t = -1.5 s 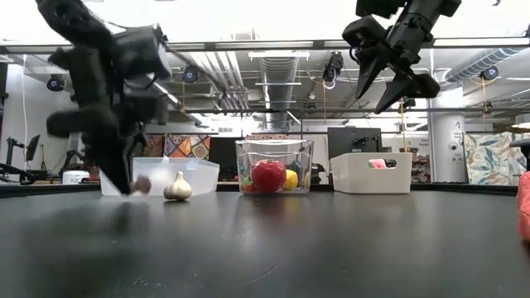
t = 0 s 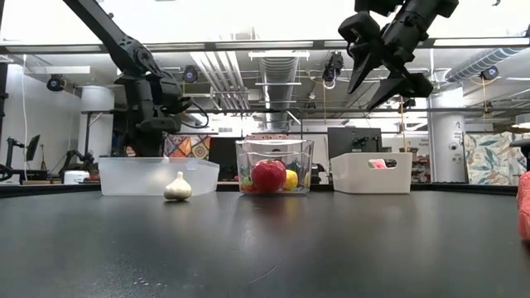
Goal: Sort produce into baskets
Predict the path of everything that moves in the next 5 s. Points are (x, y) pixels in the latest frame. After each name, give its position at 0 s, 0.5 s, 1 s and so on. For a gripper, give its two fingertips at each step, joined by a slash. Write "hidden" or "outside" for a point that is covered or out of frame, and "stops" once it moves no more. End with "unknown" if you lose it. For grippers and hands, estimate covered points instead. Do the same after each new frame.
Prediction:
orange carrot: (524, 206) (524, 206) (524, 206) (524, 206) (518, 207) (471, 192) (368, 103) (342, 91) (354, 119) (356, 140) (355, 156)
robot's left gripper: (152, 170)/(154, 170) (155, 154)/(159, 152) (158, 97)/(163, 93) (159, 67)/(163, 60) (159, 65)/(162, 59) (159, 65)/(162, 58) (162, 62)/(165, 55) (162, 62)/(166, 54) (161, 66)/(166, 58) (166, 65)/(171, 57) (168, 63)/(173, 55)
robot's right gripper: (352, 94)/(368, 108) (381, 24)/(384, 50) outside/(410, 28) outside/(489, 90) outside/(506, 190) outside/(513, 181) (314, 70)/(317, 73) (337, 92)/(340, 94) (358, 129)/(363, 131) (353, 144)/(359, 146) (350, 151)/(360, 154)

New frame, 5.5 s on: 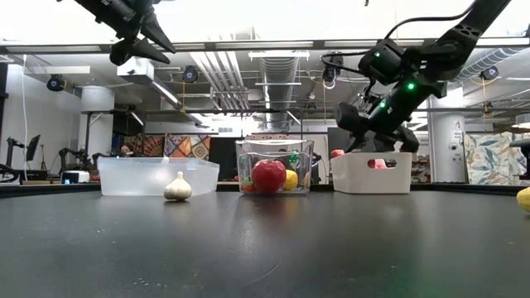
dark red root vegetable: hidden hidden hidden hidden hidden hidden hidden hidden hidden (408, 97) (375, 115)
yellow corn cob: (524, 199) (524, 199) (524, 199) (524, 199) (524, 199) (524, 199) (524, 199) (513, 201) stops
robot's left gripper: (169, 61)/(175, 53) (169, 61)/(175, 53) (169, 61)/(175, 53) (170, 61)/(175, 53) (171, 59)/(176, 51) (172, 59)/(176, 51) (172, 59)/(176, 51) (172, 59)/(176, 51) (172, 58)/(176, 51) (174, 55)/(178, 47) (175, 53)/(180, 43)
robot's right gripper: (347, 154)/(359, 157) (345, 152)/(354, 156) (344, 135)/(348, 137) (359, 105)/(362, 108) (447, 69)/(452, 72) outside outside outside outside (364, 79)/(367, 81) (371, 115)/(376, 116)

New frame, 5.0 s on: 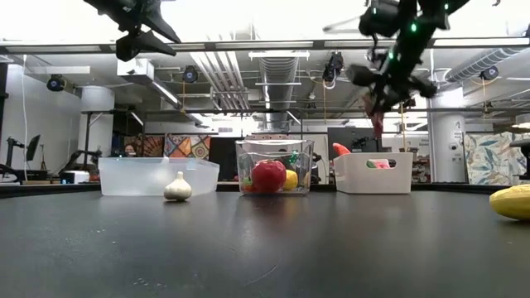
white garlic bulb: (177, 189) (177, 189) (177, 189) (177, 189) (177, 189) (177, 189) (177, 189) (177, 189) (179, 189) (184, 160) (183, 109)
dark red root vegetable: (375, 115) (385, 140) (386, 151) (385, 159) (384, 165) stops
robot's left gripper: (175, 53)/(180, 43) (176, 52)/(180, 43) (176, 52)/(181, 43) (176, 52)/(181, 43) (178, 48)/(182, 37) (179, 81)/(187, 71) (166, 151)/(179, 148) (173, 174)/(185, 172) (178, 179)/(185, 178) (183, 169)/(183, 169) (187, 82)/(187, 82)
robot's right gripper: (371, 115)/(376, 116) (384, 140)/(391, 141) (383, 154)/(392, 155) (378, 153)/(395, 155) (360, 128)/(376, 130) (344, 107)/(359, 110) stops

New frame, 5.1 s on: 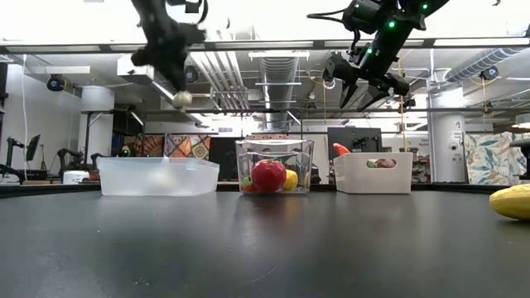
white garlic bulb: (182, 99) (174, 155) hidden hidden hidden hidden hidden hidden hidden hidden hidden
robot's left gripper: (182, 91)/(182, 91) (175, 147)/(175, 147) (172, 161)/(175, 161) (156, 125)/(161, 122) (73, 39)/(71, 26) outside outside outside outside outside (110, 70)/(90, 50)

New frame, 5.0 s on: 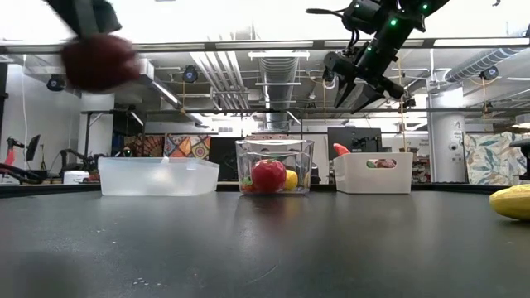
yellow corn cob: (512, 202) (512, 202) (512, 202) (512, 202) (512, 202) (512, 202) (512, 202) (512, 202) (512, 202) (505, 190) (495, 170)
dark red apple: (99, 63) (234, 63) (279, 104) (285, 122) (285, 134) (287, 158) (289, 175) stops
robot's left gripper: (110, 70)/(90, 50) (226, 66)/(238, 51) (270, 105)/(282, 94) (276, 121)/(289, 112) (276, 126)/(289, 117) (273, 126)/(288, 115) (238, 66)/(243, 44) (207, 42)/(205, 11) (198, 43)/(197, 9) stops
robot's right gripper: (338, 109)/(351, 113) (336, 105)/(350, 110) (338, 96)/(351, 103) (338, 96)/(351, 103) (338, 96)/(351, 103) (338, 96)/(351, 103) (341, 70)/(352, 84) (405, 50)/(413, 72) outside/(528, 60) outside outside

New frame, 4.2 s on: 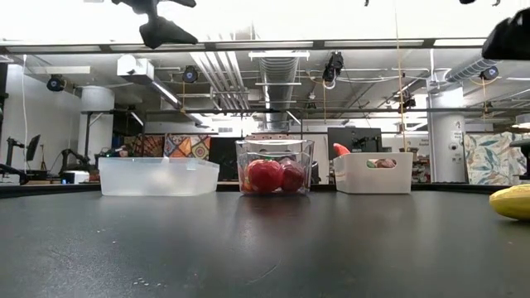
yellow corn cob: (512, 202) (501, 182) (490, 162) (439, 126) (361, 105) (359, 127) (367, 142) (371, 153) (373, 159) stops
robot's left gripper: (196, 40)/(195, 7) (198, 43)/(198, 12) (200, 42)/(199, 10) (200, 42)/(200, 9) (200, 41)/(202, 7) (199, 43)/(204, 9) (199, 44)/(205, 10) (200, 57)/(209, 24) (84, 77)/(95, 33) outside outside
robot's right gripper: outside outside outside (450, 134)/(449, 140) (323, 90)/(329, 94) (352, 129)/(359, 131) (364, 143)/(373, 144) (362, 143)/(375, 145) (349, 125)/(361, 128) (344, 121)/(356, 124) (342, 120)/(353, 124)

